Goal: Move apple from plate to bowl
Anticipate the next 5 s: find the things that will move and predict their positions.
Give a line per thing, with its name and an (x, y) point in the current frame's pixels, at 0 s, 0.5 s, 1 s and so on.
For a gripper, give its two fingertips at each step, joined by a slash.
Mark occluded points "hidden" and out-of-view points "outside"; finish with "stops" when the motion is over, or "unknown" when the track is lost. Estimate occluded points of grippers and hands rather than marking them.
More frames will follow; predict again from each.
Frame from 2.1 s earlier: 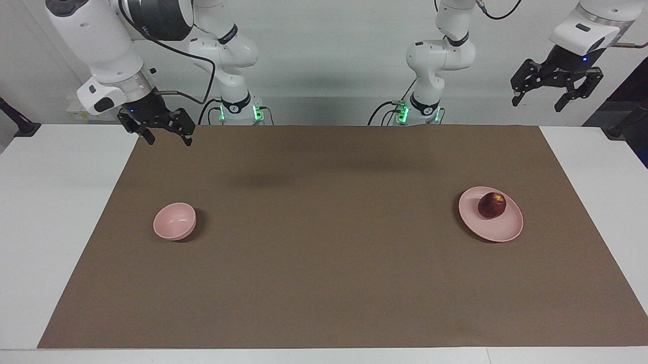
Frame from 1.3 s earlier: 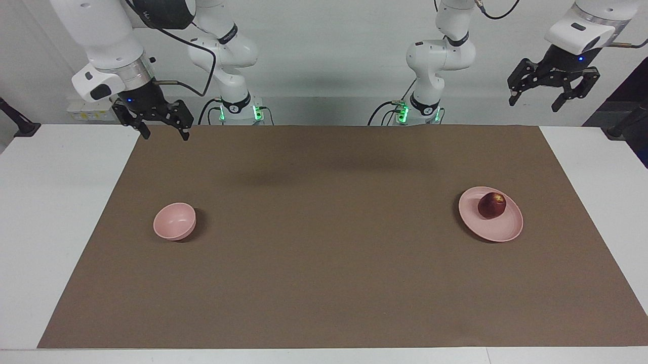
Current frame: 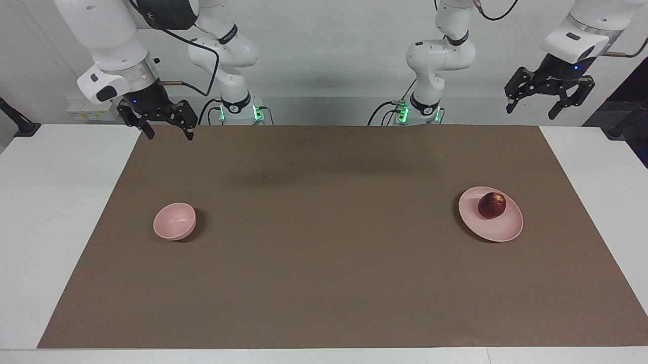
red apple: (492, 205) (492, 205) (492, 205) (492, 205) (492, 205) (492, 205) (492, 205) (494, 206) (490, 202) (460, 196) (407, 180)
robot's left gripper: (509, 117)/(548, 122) (500, 139)/(537, 144) (498, 162)/(531, 167) (492, 182)/(523, 185) (485, 199)/(514, 201) (483, 204)/(510, 206) (484, 205)/(506, 206) (487, 207)/(509, 208) (473, 197)/(494, 201) (429, 187)/(447, 194) (395, 173)/(407, 183)
robot's right gripper: (153, 136)/(189, 137) (153, 136)/(189, 137) (153, 136)/(189, 137) (153, 136)/(189, 137) (153, 136)/(189, 137) (153, 136)/(189, 137) (154, 135)/(190, 136) (168, 134)/(201, 136) (205, 130)/(231, 137) (243, 129)/(262, 141) (273, 143)/(283, 161)

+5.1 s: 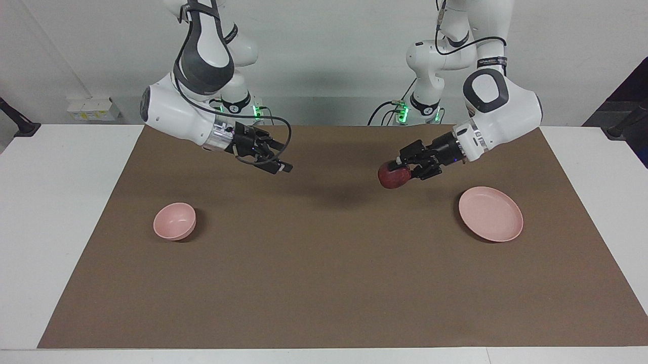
red apple: (393, 175) (374, 164) (351, 162) (335, 159) (330, 158) (331, 157) (326, 160) (309, 178) (282, 194) (242, 206) (206, 221)
robot's left gripper: (391, 169)/(401, 180) (358, 155)/(366, 169) (340, 154)/(350, 168) (326, 152)/(337, 164) (326, 152)/(337, 164) (326, 151)/(338, 164) (335, 151)/(350, 167) (367, 169)/(388, 183) (422, 174)/(449, 184) (478, 146)/(514, 153) (494, 117)/(533, 123)
robot's right gripper: (282, 149)/(290, 168) (318, 161)/(319, 183) (326, 155)/(328, 176) (328, 153)/(328, 175) (330, 153)/(330, 172) (330, 153)/(330, 171) (323, 155)/(327, 171) (300, 178)/(307, 191) (274, 195)/(289, 202) (234, 207)/(256, 212) (191, 224)/(217, 228)

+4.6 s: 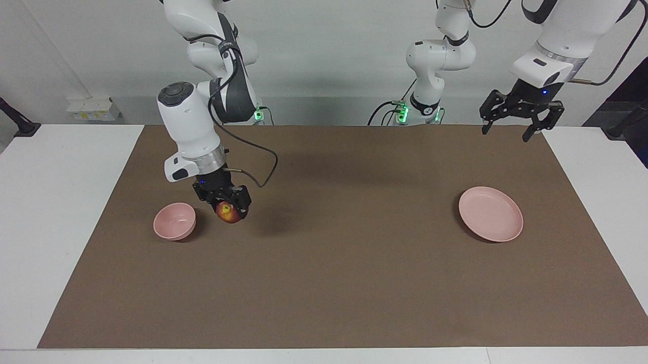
red apple: (231, 209) (198, 224) (168, 220) (170, 217) (172, 215) (171, 224) (174, 224) stops
robot's left gripper: (485, 134)/(523, 141) (493, 117)/(533, 124) (495, 119)/(534, 125) (504, 119)/(543, 123) stops
robot's right gripper: (222, 210)/(245, 215) (184, 227)/(211, 231) (155, 223)/(181, 228) (154, 208)/(177, 214) (161, 217)/(183, 222) (155, 219)/(181, 225) (146, 203)/(174, 212) (161, 176)/(190, 185) (153, 149)/(186, 156) (144, 136)/(178, 141) (141, 129)/(176, 133)

